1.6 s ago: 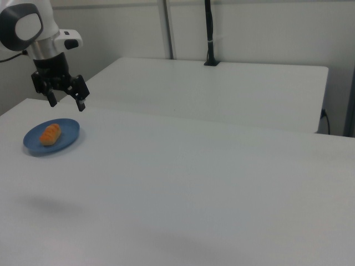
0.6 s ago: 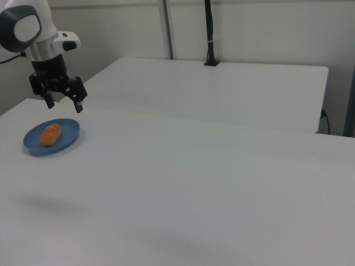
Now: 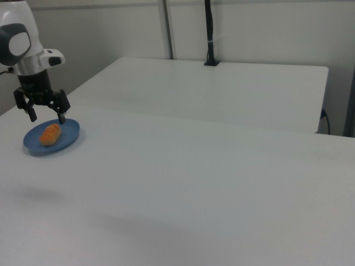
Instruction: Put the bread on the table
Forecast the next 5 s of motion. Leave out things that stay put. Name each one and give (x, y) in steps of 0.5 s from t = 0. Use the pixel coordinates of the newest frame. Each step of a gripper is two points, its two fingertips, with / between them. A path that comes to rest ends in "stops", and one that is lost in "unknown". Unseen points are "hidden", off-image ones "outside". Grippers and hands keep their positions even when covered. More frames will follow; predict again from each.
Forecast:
golden bread roll: (50, 135) (50, 135) (50, 135) (50, 135) (50, 135) (50, 135) (51, 135) (51, 130) (49, 117) (48, 104) (27, 116)
gripper: (63, 123)/(37, 121) (57, 116)/(32, 113) (55, 113)/(33, 109) (56, 121)/(36, 119) (57, 128)/(37, 126) (56, 130)/(36, 128) (59, 136)/(40, 135) (57, 138)/(46, 138) (56, 131)/(46, 130) (53, 110)/(44, 108) (35, 111)/(26, 108)

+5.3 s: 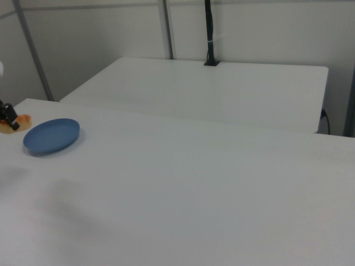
golden bread roll: (14, 124) (1, 165) hidden hidden (0, 188) stops
gripper: (18, 127)/(8, 125) outside outside outside outside outside outside (11, 118)/outside (43, 109)/(22, 102) (69, 110)/(45, 102) (69, 108)/(44, 100)

